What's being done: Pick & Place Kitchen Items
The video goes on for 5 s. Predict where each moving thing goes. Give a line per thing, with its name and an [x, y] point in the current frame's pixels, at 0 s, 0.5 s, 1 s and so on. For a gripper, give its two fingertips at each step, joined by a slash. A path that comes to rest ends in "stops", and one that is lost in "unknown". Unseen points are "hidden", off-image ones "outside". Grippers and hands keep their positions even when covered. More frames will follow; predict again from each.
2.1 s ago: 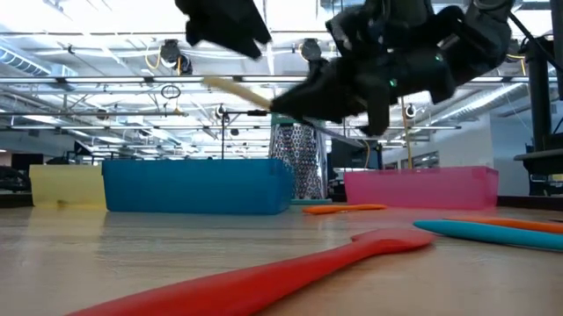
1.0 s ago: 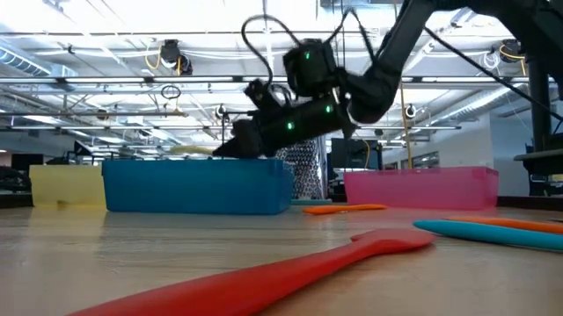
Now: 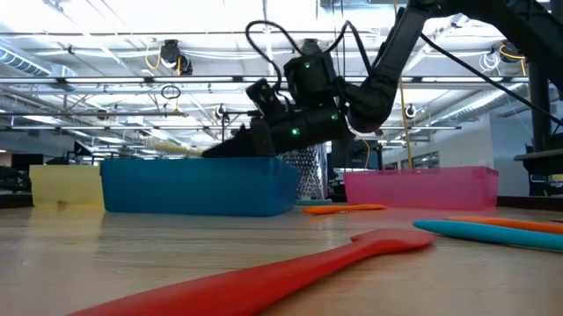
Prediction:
robot's left gripper: outside outside outside outside outside outside [210, 8]/[213, 1] stops
robot's right gripper: [218, 151]/[219, 151] [229, 174]/[231, 172] [219, 113]/[221, 114] [323, 65]/[318, 77] [509, 71]/[505, 88] outside outside outside outside outside outside

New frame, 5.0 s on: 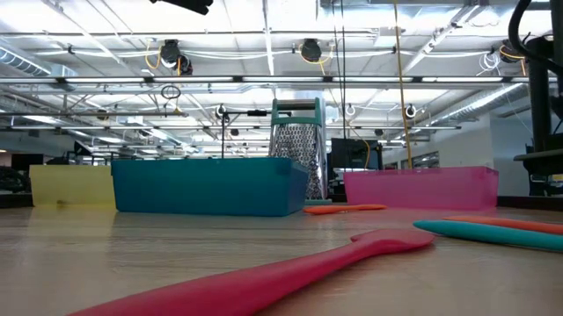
wooden-handled knife: hidden hidden hidden hidden hidden hidden [374, 81] [365, 55] [366, 46] [366, 53] [359, 53]
robot's left gripper: [210, 12]/[213, 3] [209, 12]/[214, 3] [209, 13]/[214, 3] [209, 13]/[215, 2] [209, 13]/[214, 2] [210, 14]/[216, 4] [237, 69]/[242, 65] [284, 55]/[286, 45] [317, 29]/[316, 14] [311, 64]/[316, 55] [313, 65]/[319, 52]
robot's right gripper: outside outside outside outside outside [487, 129]/[489, 131] [386, 79]/[388, 80] [358, 48]/[359, 51] [367, 42]/[366, 45] [367, 55]/[366, 58] [358, 47]/[357, 50]

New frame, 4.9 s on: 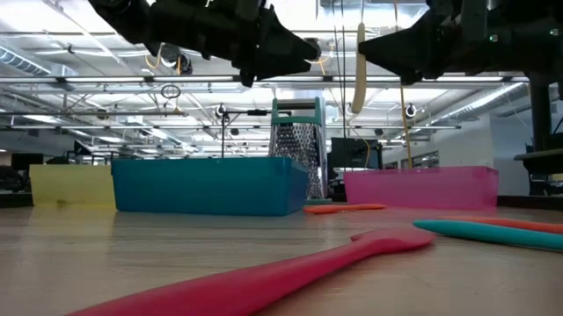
wooden-handled knife: [362, 52] [350, 57] [352, 52] [354, 47] [350, 58] [344, 72] [275, 82] [208, 129] hidden hidden hidden
robot's left gripper: [311, 64]/[316, 53] [332, 71]/[338, 59] [347, 74]/[355, 63] [352, 63]/[360, 50] [361, 70]/[366, 65] [353, 94]/[357, 91] [272, 99]/[274, 98] [206, 150]/[205, 152] [195, 194]/[192, 197] [198, 188]/[195, 193] [195, 113]/[198, 111]
robot's right gripper: [360, 49]/[359, 52] [351, 58]/[350, 61] [353, 50]/[352, 53] [354, 42]/[352, 45] [353, 46]/[352, 49] [352, 71]/[351, 76] [353, 80]/[352, 87] stops

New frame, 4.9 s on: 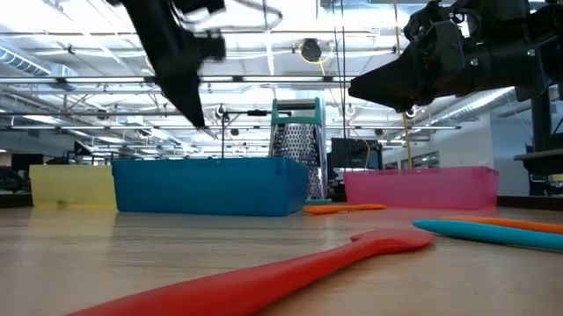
robot's left gripper: [202, 128]/[204, 129] [92, 113]/[95, 111] outside outside outside outside outside outside outside outside outside

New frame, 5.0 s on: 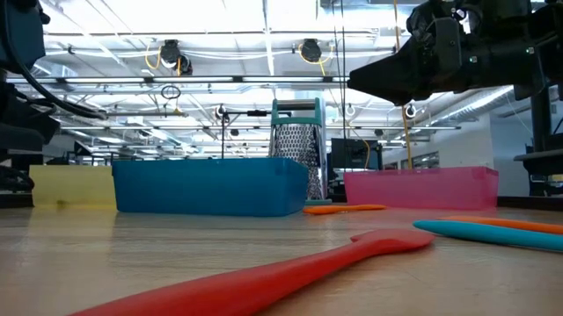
pink silicone spatula: hidden hidden hidden [55, 111] [130, 86] [220, 70] [262, 74] [287, 81] [313, 88] [350, 103] [395, 122]
blue plastic bin: [209, 186] [209, 186] [209, 186] [209, 186] [209, 186] [209, 186] [213, 186] [218, 186] [224, 186] [228, 186] [231, 186]
robot's left gripper: outside outside outside [31, 132]/[32, 133] [170, 59]/[171, 58] [249, 10]/[249, 10] [286, 20]/[287, 20] [287, 22]/[287, 21] [277, 36]/[282, 31] [271, 45]/[278, 40] [271, 56]/[279, 52]
robot's right gripper: [353, 75]/[351, 82] [353, 75]/[351, 81] [352, 74]/[351, 81] [352, 74]/[351, 81] [338, 70]/[337, 81] [270, 62]/[269, 75] [272, 50]/[269, 63] [271, 60]/[271, 61] [283, 73]/[283, 74] [382, 50]/[382, 51] [406, 72]/[407, 71]

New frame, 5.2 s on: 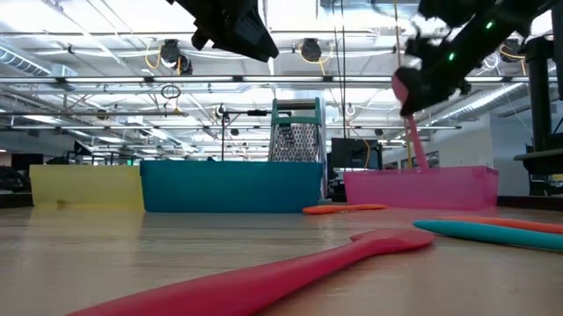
pink silicone spatula: [413, 130] [413, 171] hidden hidden hidden hidden hidden hidden hidden hidden hidden
pink plastic bin: [421, 188] [447, 188] [452, 188] [452, 188] [450, 188] [445, 188] [440, 188] [438, 188] stops
robot's left gripper: [271, 58]/[278, 54] [269, 63]/[276, 59] [266, 74]/[272, 73] [259, 86]/[263, 86] [249, 104]/[249, 98] [251, 156]/[254, 149] [258, 170]/[261, 165] [262, 173]/[265, 167] [258, 175]/[259, 169] [252, 180]/[252, 175] [249, 184]/[248, 180]
robot's right gripper: [407, 103]/[408, 103] [421, 162]/[422, 161] [415, 167]/[421, 165] [372, 122]/[377, 126] [376, 164]/[378, 164] [371, 194]/[372, 189] [372, 198]/[368, 191] [382, 180]/[370, 175] [386, 211]/[369, 202] [394, 212]/[380, 208] [384, 210]/[381, 209]

